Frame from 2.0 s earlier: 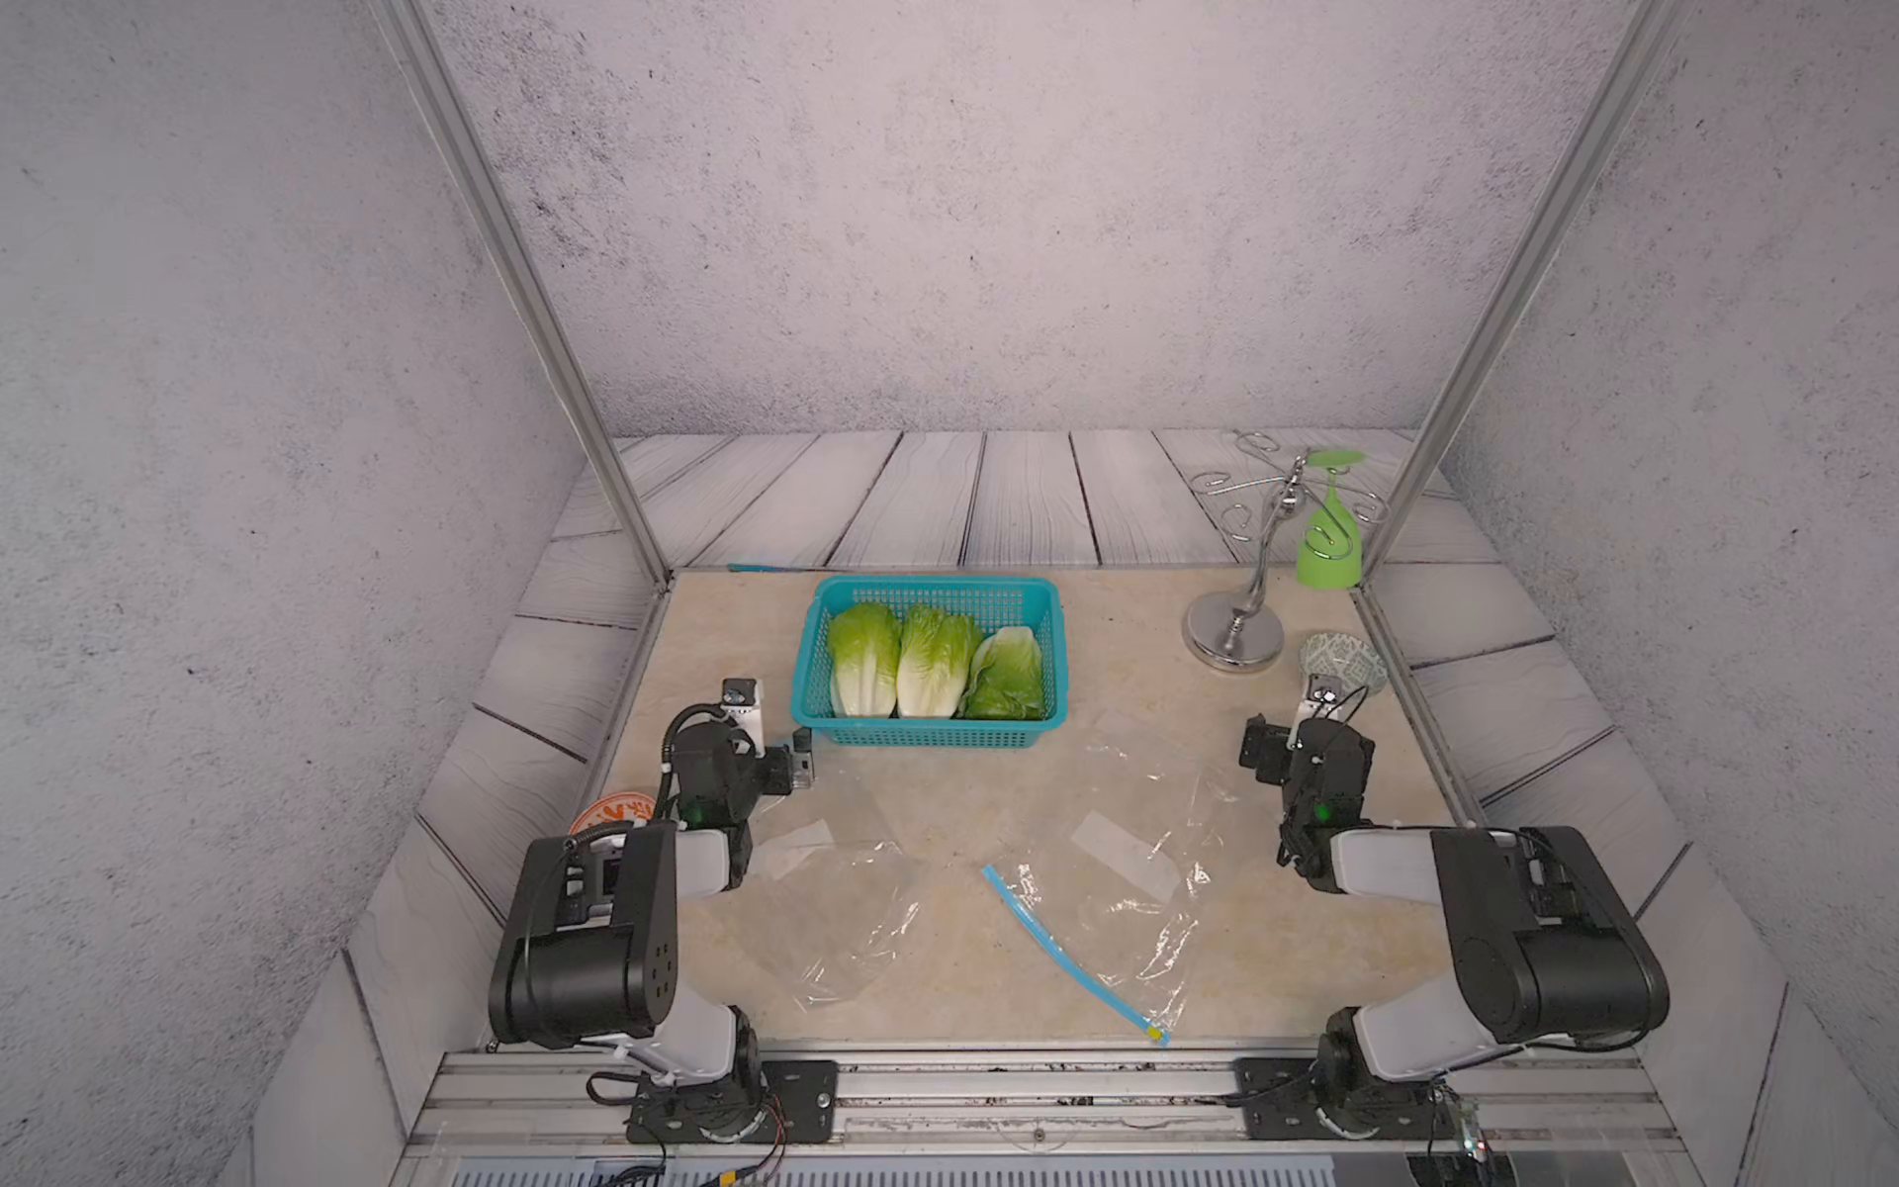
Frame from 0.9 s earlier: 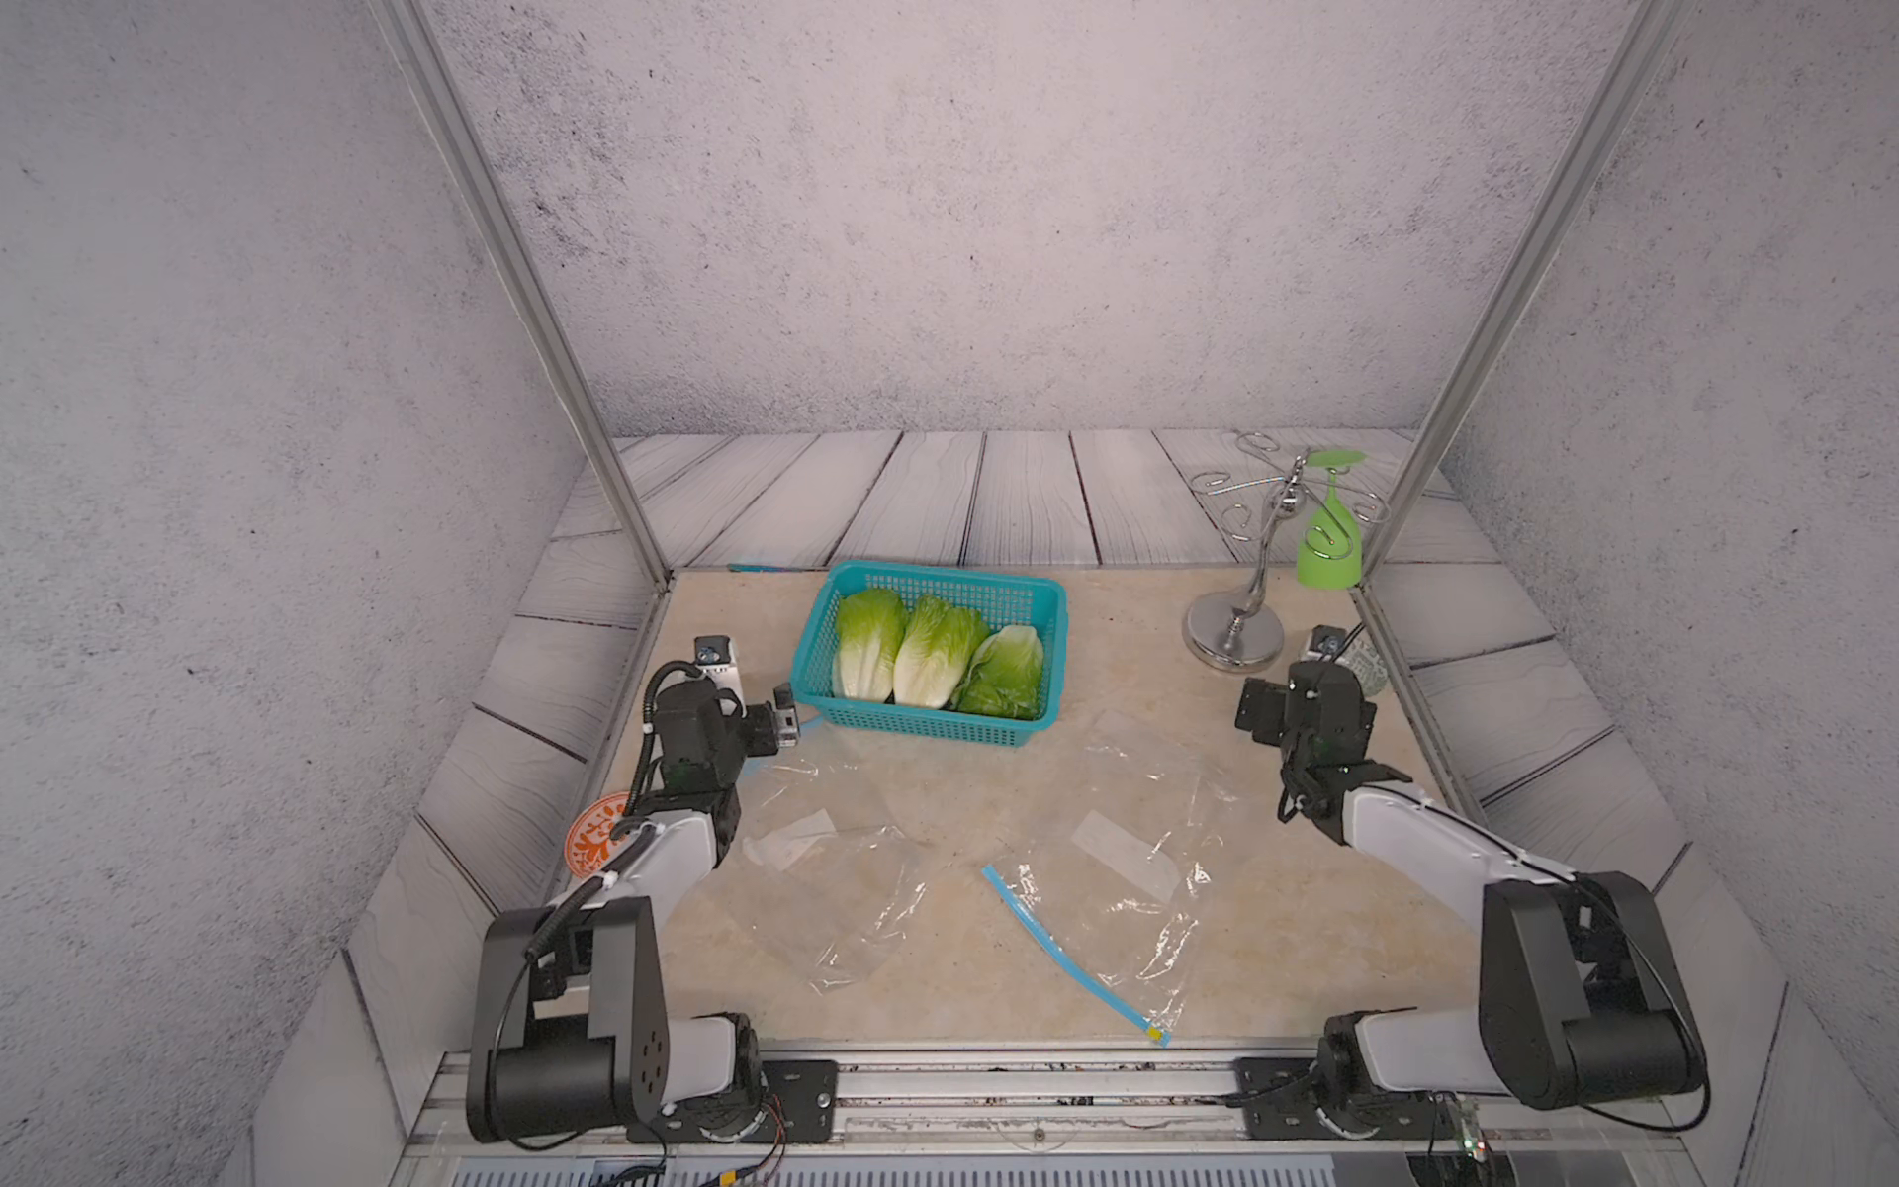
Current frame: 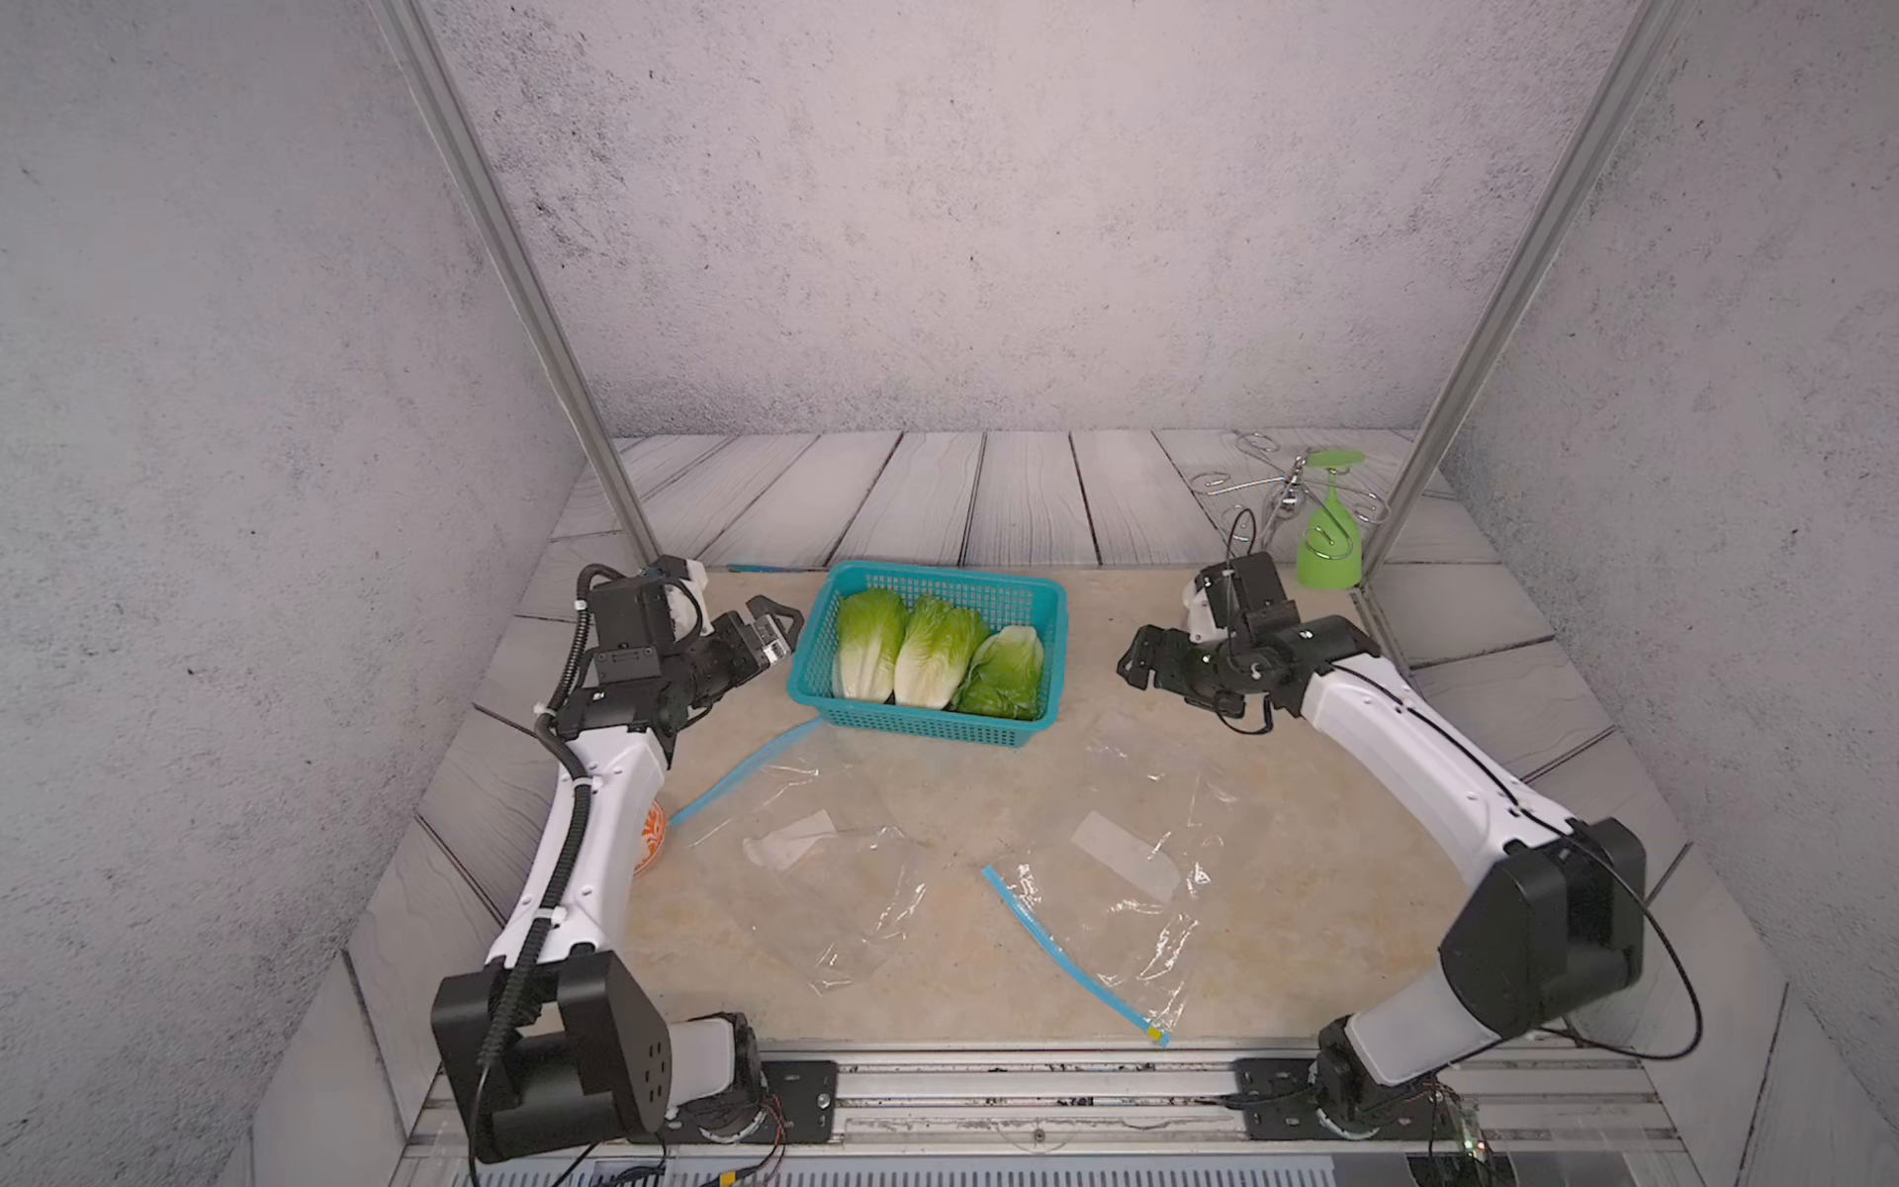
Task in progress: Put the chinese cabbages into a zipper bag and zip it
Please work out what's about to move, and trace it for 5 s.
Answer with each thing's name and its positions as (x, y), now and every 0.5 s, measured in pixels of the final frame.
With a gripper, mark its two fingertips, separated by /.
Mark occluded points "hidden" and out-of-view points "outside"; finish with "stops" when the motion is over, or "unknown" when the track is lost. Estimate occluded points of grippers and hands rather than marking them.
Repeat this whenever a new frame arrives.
teal plastic basket: (929, 650) (935, 652) (982, 662) (1012, 668) stops
pale chinese cabbage: (866, 644) (873, 646) (914, 658) (941, 665) stops
pale chinese cabbage: (935, 653) (941, 655) (986, 665) (1015, 671) stops
green chinese cabbage: (1003, 674) (1009, 676) (1055, 682) (1083, 685) (1083, 685) (1083, 685) hidden (1083, 685) stops
clear zipper bag: (804, 852) (804, 852) (804, 852) (804, 852) (804, 852) (804, 852) (876, 835) (1023, 855) (1069, 861) (1064, 863) (1018, 797)
robot's left gripper: (744, 654)/(798, 617) (696, 629)/(760, 590) (752, 600)/(802, 582) (770, 674)/(830, 661) (722, 774)/(767, 743) (737, 767)/(778, 736) (714, 621)/(759, 597) (799, 701)/(837, 674) (883, 832)/(922, 809) (931, 875)/(966, 850) (954, 812)/(954, 811)
robot's right gripper: (1123, 667)/(1188, 688) (1034, 658)/(1087, 665) (1115, 694)/(1174, 696) (1061, 871)/(1130, 839) (924, 852)/(989, 836) (887, 870)/(929, 873) (938, 840)/(939, 839) (1113, 742)/(1114, 741) (1132, 748)/(1133, 748) (1119, 753)/(1120, 752) (1109, 769)/(1110, 768)

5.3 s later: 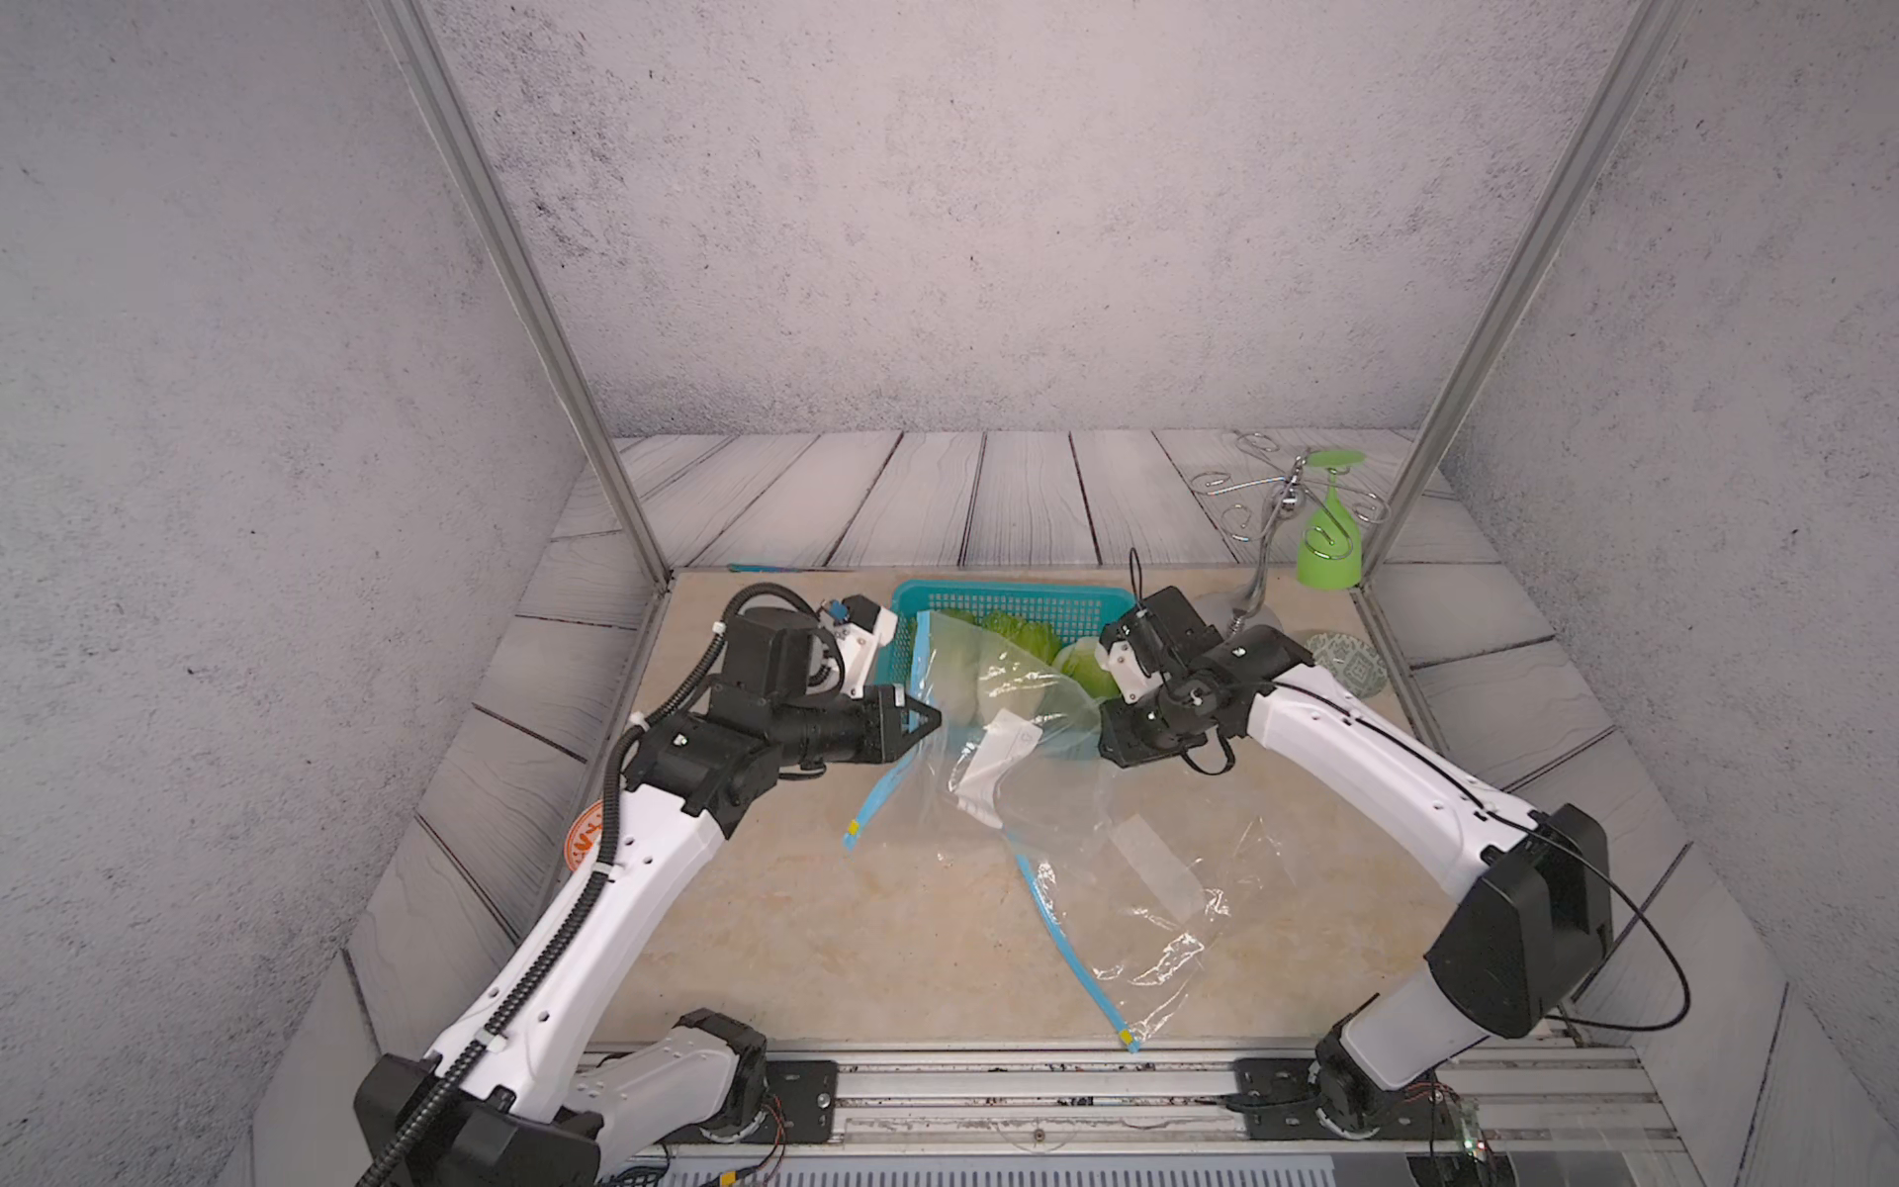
clear zipper bag: (985, 748) (976, 710) (983, 724) (970, 688) (980, 628) (1011, 600) (1008, 637) (1002, 634) (997, 632) (900, 614) (838, 649)
robot's left gripper: (937, 718)/(937, 718) (913, 684)/(913, 684) (940, 690)/(941, 691) (901, 603)/(926, 626) (792, 532)/(842, 534) (892, 623)/(930, 595) (948, 584)/(967, 553) (959, 568)/(964, 561) (961, 577)/(965, 573) (909, 542)/(909, 542) (887, 605)/(887, 605)
robot's right gripper: (1102, 751)/(1125, 746) (1083, 651)/(1133, 619) (1007, 646)/(1028, 597) (988, 637)/(988, 636) (1021, 539)/(1022, 539) (1080, 549)/(1080, 549) (1073, 604)/(1073, 604) (1049, 597)/(1050, 597) (1048, 601)/(1048, 601) (1027, 619)/(1061, 615) (1001, 598)/(1038, 601)

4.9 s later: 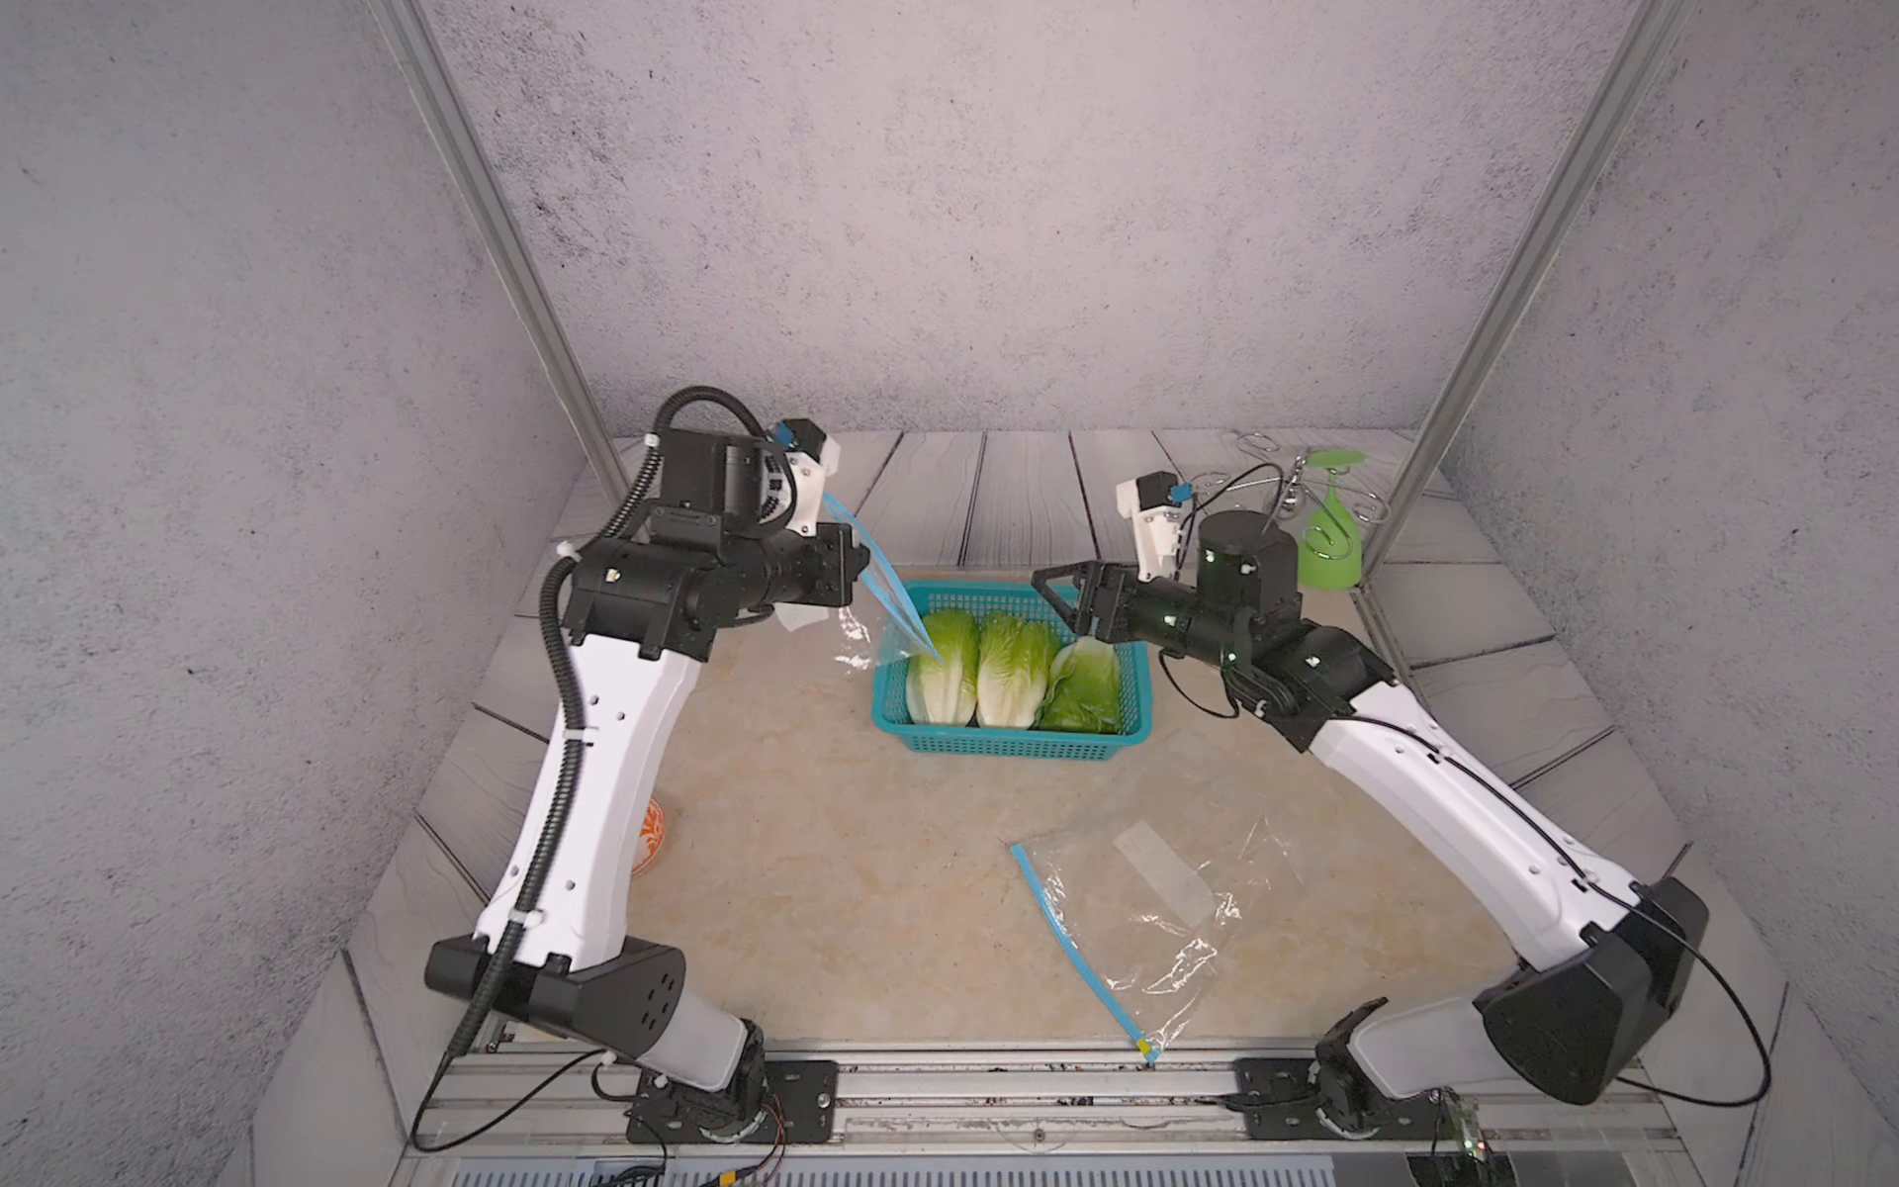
clear zipper bag: (822, 599) (864, 699) (887, 724) (882, 731) (890, 735) (890, 731) (837, 737) (831, 754) (845, 758) (856, 761) (862, 752)
robot's left gripper: (867, 558)/(868, 558) (935, 694)/(935, 694) (946, 694)/(947, 694) (950, 702)/(951, 702) (954, 705)/(954, 705) (929, 696)/(929, 696) (867, 699)/(868, 699) (895, 732)/(895, 732) (916, 731)/(917, 731) (928, 736)/(928, 736) (931, 721)/(932, 721)
robot's right gripper: (1032, 580)/(1070, 580) (951, 676)/(981, 688) (960, 725)/(992, 734) (981, 714)/(1014, 715) (962, 712)/(980, 714) (991, 724)/(994, 725) (946, 758)/(951, 760) (970, 703)/(1005, 715) (1008, 609)/(1065, 618) (994, 640)/(1041, 649) (1015, 637)/(1024, 641)

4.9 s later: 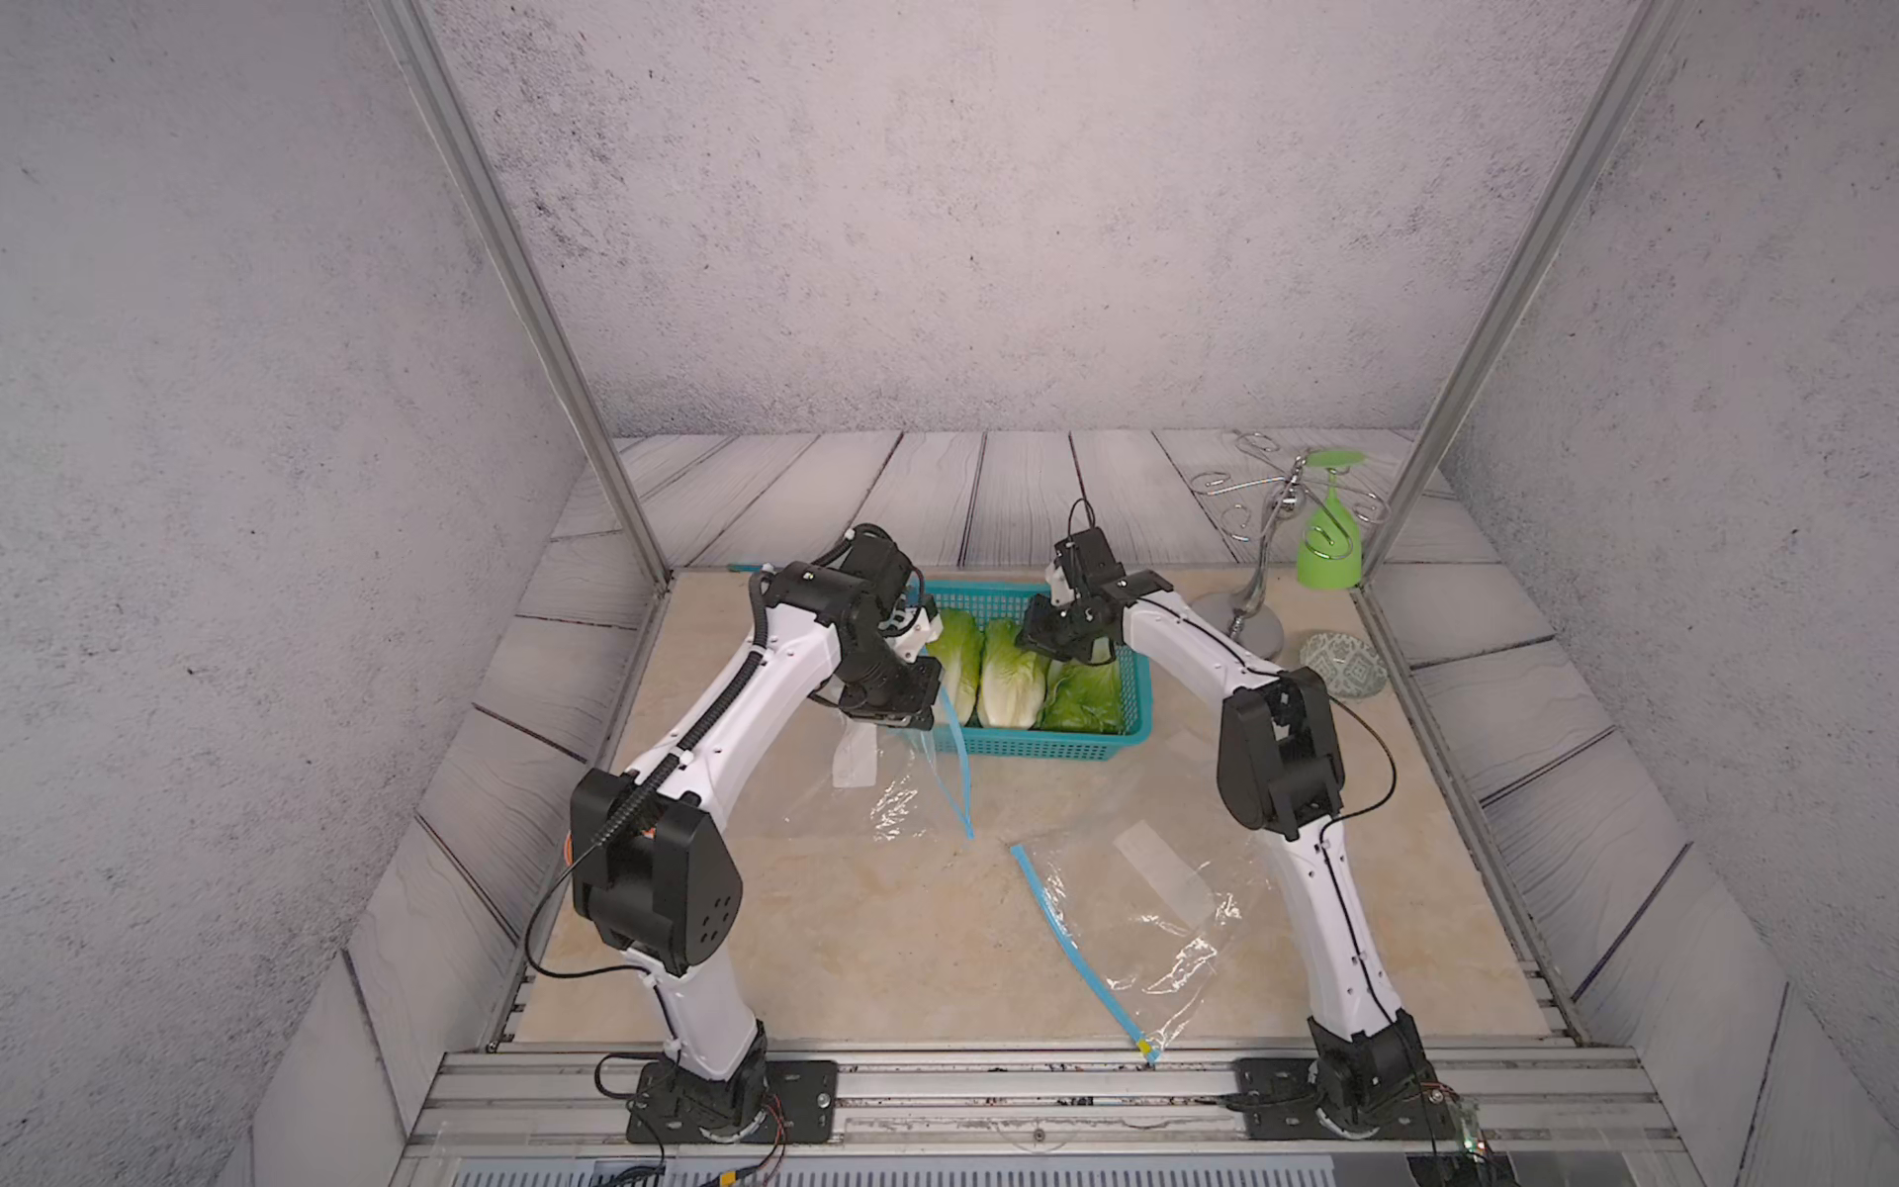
pale chinese cabbage: (946, 665) (947, 665) (961, 671) (963, 671) (970, 671) (980, 671) stops
pale chinese cabbage: (1015, 671) (1022, 621) (1047, 635) (1019, 641) (1032, 662) (1021, 690) (1020, 710) (1013, 728) stops
clear zipper bag: (860, 754) (874, 745) (893, 745) (896, 740) (905, 733) (915, 755) (922, 731) (911, 740) stops
robot's left gripper: (930, 726)/(931, 726) (935, 707)/(935, 707) (958, 681)/(958, 681) (958, 672)/(959, 672) (967, 686)/(968, 686) (1005, 670)/(1005, 670) (1020, 674)/(1021, 674) (1012, 694)/(1013, 694) (1004, 712)/(1004, 712) stops
robot's right gripper: (1013, 641)/(1023, 645) (1045, 575)/(1051, 579) (1089, 606)/(1092, 609) (1057, 623)/(1059, 627) (1078, 641)/(1081, 645) (1060, 666)/(1064, 670) (1038, 683)/(1066, 693) (1065, 705)/(1107, 712) (1064, 730)/(1103, 717) (1045, 730)/(1077, 702) (1027, 765)/(1033, 762)

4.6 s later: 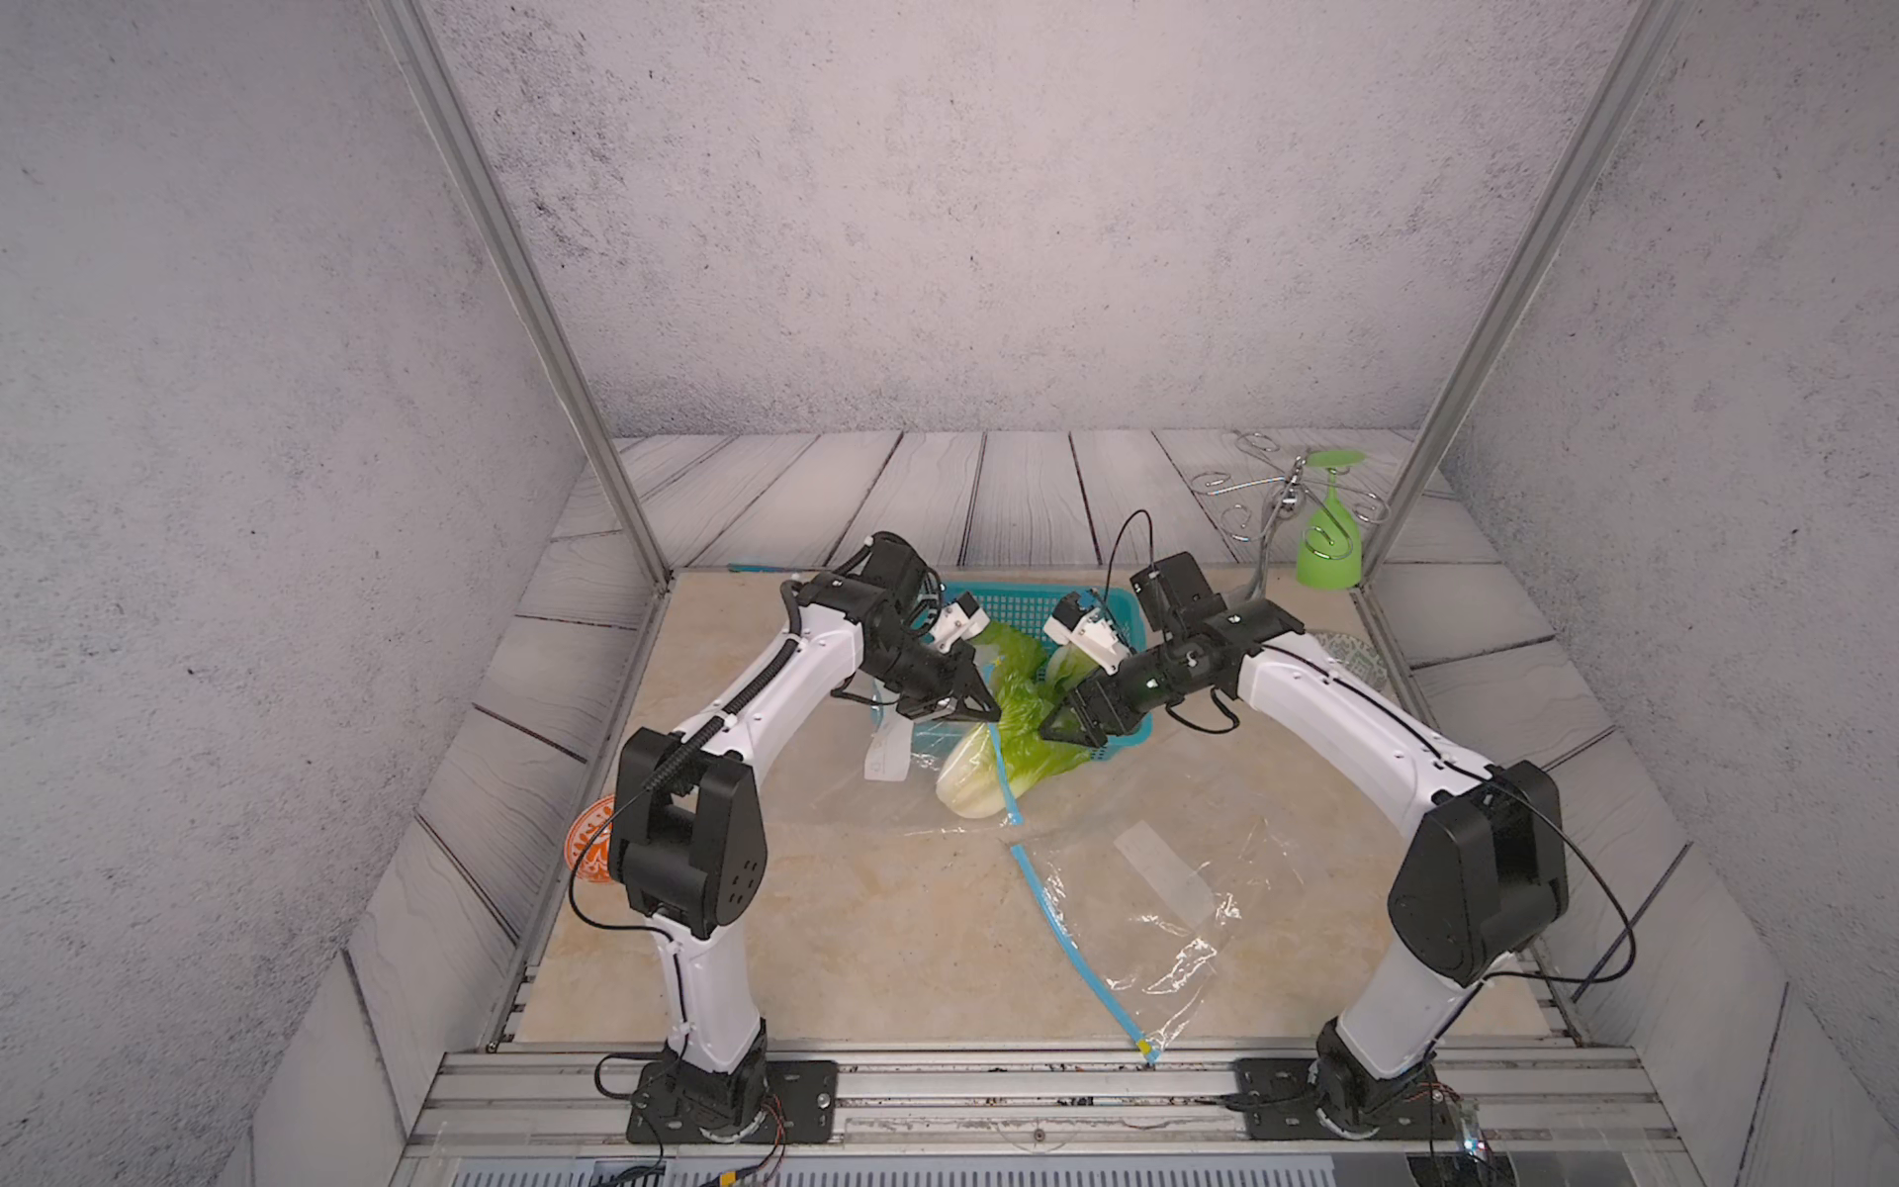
pale chinese cabbage: (1006, 748) (1007, 730) (1008, 713) (998, 700) (993, 722) (995, 749) (990, 765) (985, 772) stops
clear zipper bag: (899, 757) (899, 744) (902, 732) (918, 726) (943, 746) (965, 767) (970, 776) (969, 779) (967, 780) (973, 771) (999, 743)
robot's left gripper: (998, 716)/(998, 716) (1006, 722)/(1006, 721) (1011, 716)/(1012, 716) (1037, 704)/(1037, 704) (1044, 676)/(1044, 676) (1015, 669)/(1015, 669) (1015, 663)/(1016, 663) (1015, 667)/(1016, 667) (1014, 667)/(1015, 667) (1013, 666)/(1013, 666) (934, 606)/(950, 593)
robot's right gripper: (1040, 734)/(1071, 707) (1025, 767)/(1029, 766) (1023, 707)/(1024, 708) (1003, 674)/(1003, 675) (973, 688)/(981, 696) (1034, 673)/(1051, 689) (1101, 721)/(1133, 729) (1056, 743)/(1088, 745) (1047, 748)/(1074, 748) (1053, 748)/(1064, 748) (1044, 663)/(1045, 663)

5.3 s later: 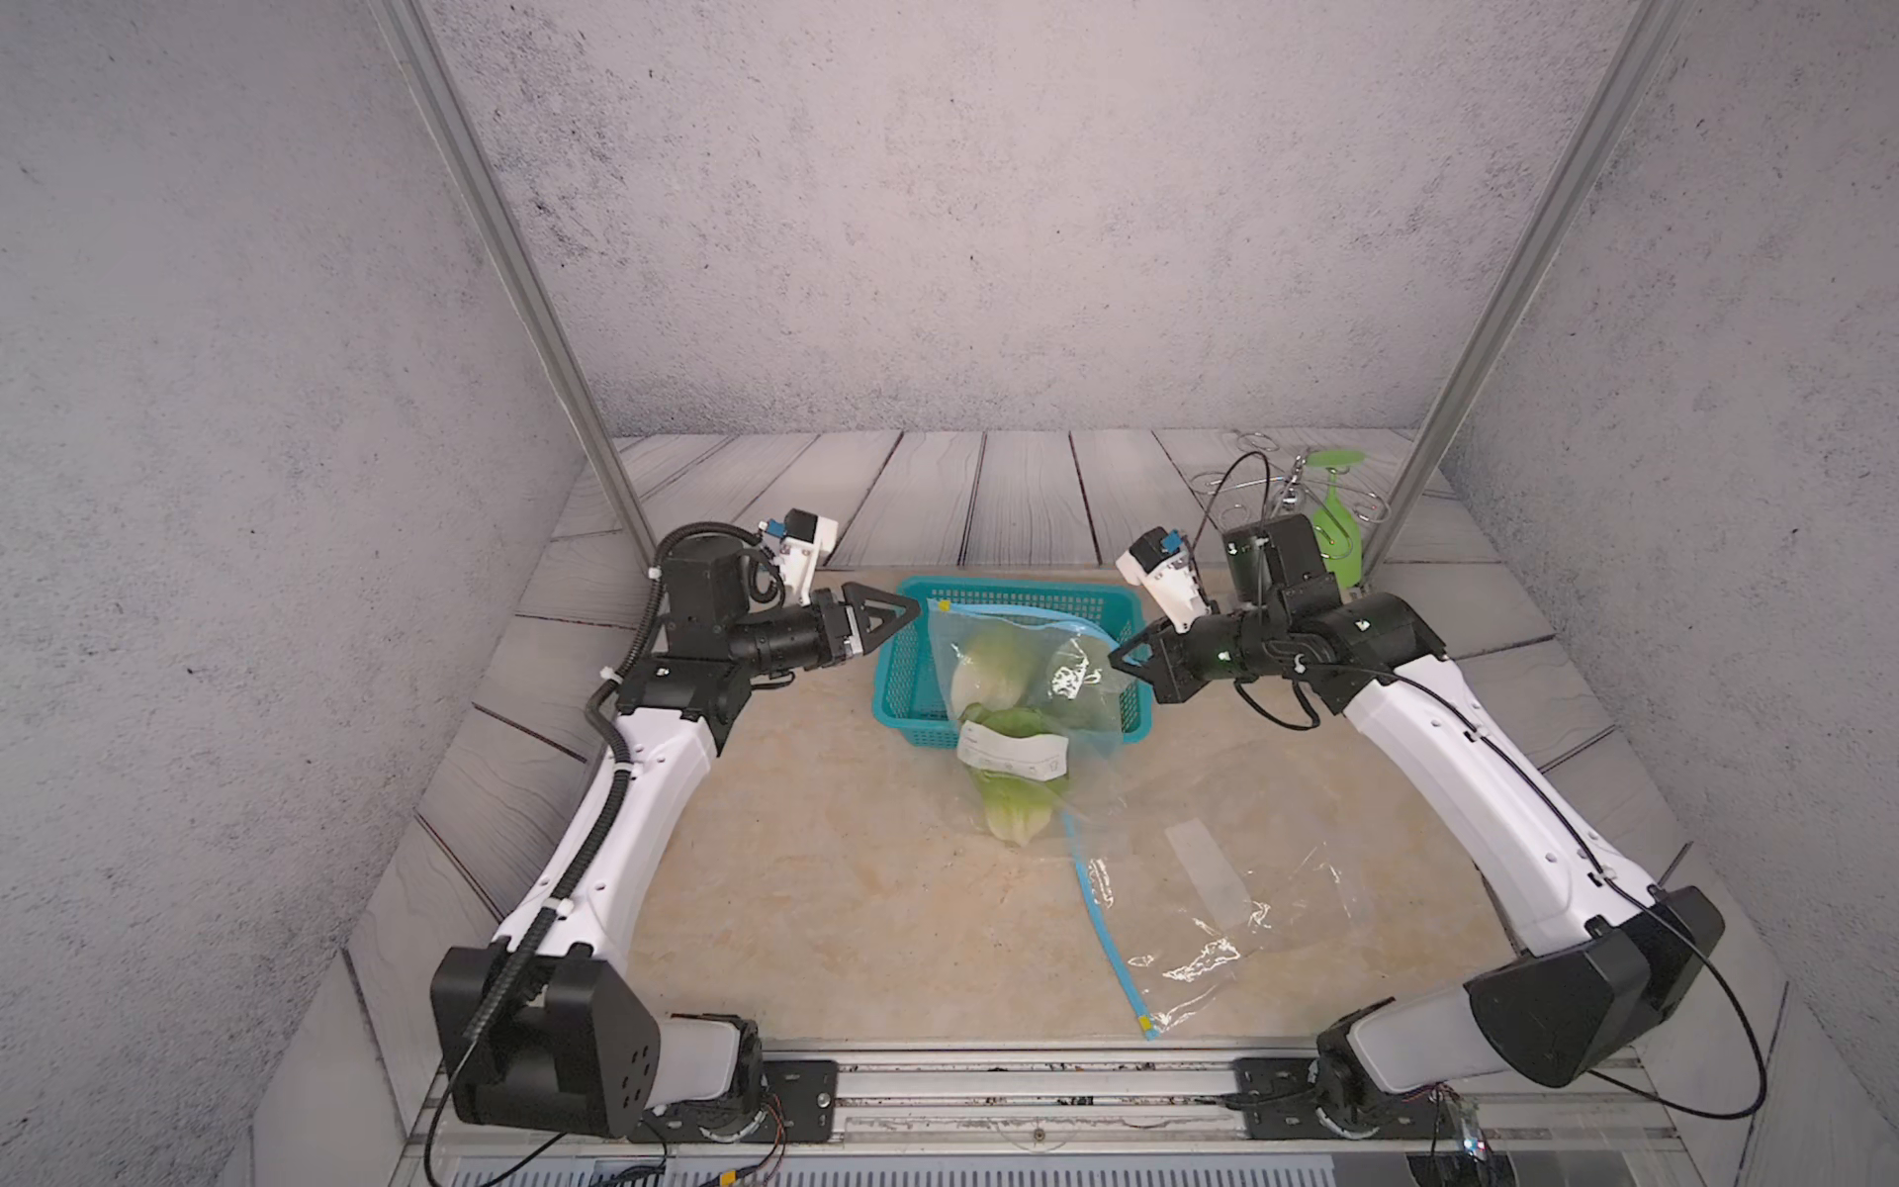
pale chinese cabbage: (1015, 775) (1041, 772) (1045, 771) (1051, 770) (1055, 767) (1039, 744) (1010, 748) (986, 777) (990, 786) stops
clear zipper bag: (1027, 727) (1047, 721) (1050, 723) (1055, 722) (1058, 720) (1047, 704) (1025, 714) (1005, 746) (1010, 757) stops
robot's left gripper: (896, 617)/(917, 607) (923, 614)/(945, 606) (959, 612)/(965, 614) (964, 621)/(968, 622) (964, 629)/(964, 629) (949, 610)/(950, 610) (932, 618)/(932, 619) (958, 673)/(958, 673) (976, 707)/(976, 708) stops
robot's right gripper: (1109, 662)/(1110, 661) (1154, 640)/(1155, 640) (1147, 627)/(1147, 626) (1147, 619)/(1147, 619) (1146, 619)/(1147, 618) (1150, 609)/(1151, 609) (1144, 641)/(1146, 640) (1149, 613)/(1179, 594) (1007, 698)/(1019, 667) (984, 701)/(990, 677) (979, 695)/(981, 683)

